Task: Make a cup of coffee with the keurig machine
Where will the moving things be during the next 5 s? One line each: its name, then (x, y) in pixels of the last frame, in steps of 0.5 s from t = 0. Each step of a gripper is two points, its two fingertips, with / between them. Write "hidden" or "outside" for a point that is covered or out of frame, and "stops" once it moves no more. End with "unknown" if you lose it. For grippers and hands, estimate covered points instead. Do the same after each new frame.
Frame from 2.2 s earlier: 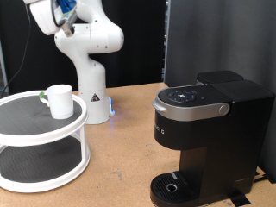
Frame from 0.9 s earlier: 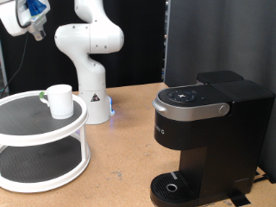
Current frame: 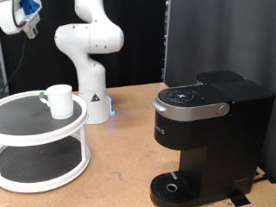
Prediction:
gripper: (35, 43)/(35, 43) (32, 34)/(32, 34) (27, 31)/(27, 31) (32, 39)/(32, 39) (36, 52)/(36, 52) (37, 61)/(37, 61) (38, 69)/(38, 69) (37, 77)/(39, 74) (33, 87)/(42, 76) (33, 93)/(44, 81) (38, 94)/(48, 81)

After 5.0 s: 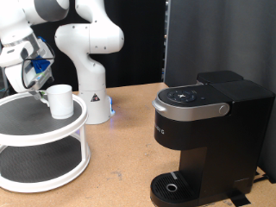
white mug with green-taped handle: (59, 101) (59, 101) (59, 101) (61, 100) (64, 96) (64, 87) (66, 77) (78, 75) (92, 80) (98, 83) (102, 87)
gripper: (38, 94)/(48, 81) (41, 97)/(51, 84) (40, 98)/(50, 85) (40, 99)/(50, 86) (45, 94)/(48, 89) (49, 92)/(50, 90) (49, 78)/(50, 77) (51, 71)/(51, 70) (65, 71)/(66, 70) (78, 75)/(79, 74) (81, 76)/(82, 75)

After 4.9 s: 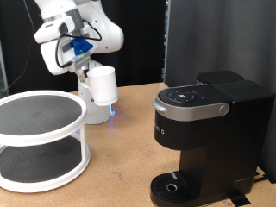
white mug with green-taped handle: (101, 86) (107, 90) (109, 96) (111, 108) (112, 128) (113, 147) (112, 153) (115, 155) (125, 158) (134, 160) (142, 162)
gripper: (80, 75)/(81, 74) (86, 79)/(87, 78) (92, 83)/(93, 82) (94, 87)/(95, 86) (96, 104)/(97, 103) (99, 124)/(100, 123) (99, 140)/(100, 139) (98, 143)/(99, 142) (102, 146)/(103, 145) (113, 148)/(114, 147) (122, 150)/(123, 149)

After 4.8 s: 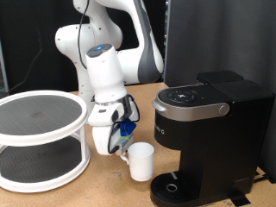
white mug with green-taped handle: (139, 161) (147, 164) (155, 163) (158, 165) (160, 166) (163, 167) (162, 173) stops
gripper: (118, 149)/(120, 148) (126, 152)/(127, 151) (134, 154)/(135, 153) (141, 153)/(142, 152) (143, 153)/(144, 152) (146, 155)/(146, 154) (147, 157)/(148, 156) (146, 160)/(150, 154) (144, 162)/(152, 148) (136, 149)/(144, 131) (122, 134)/(130, 118)

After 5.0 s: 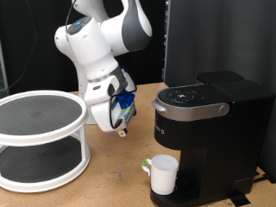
gripper: (122, 134)/(130, 118) (127, 131)/(135, 114) (133, 118)/(141, 102) (140, 94)/(147, 79) (139, 69)/(146, 55) (136, 59)/(143, 45) (145, 55)/(153, 42) (164, 44)/(170, 34) (175, 44)/(178, 33) (180, 45)/(185, 33) (178, 46)/(179, 36)

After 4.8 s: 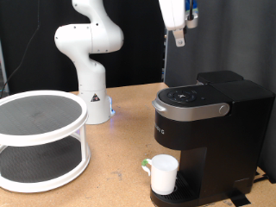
gripper: (179, 47)/(182, 37) (183, 42)/(185, 33) (184, 47)/(187, 38) (188, 60)/(191, 49) (187, 70)/(189, 58) (185, 78)/(187, 68) (183, 79)/(184, 77) (180, 85)/(180, 85) (178, 93)/(178, 93) (179, 95)/(179, 95) (180, 95)/(180, 95)

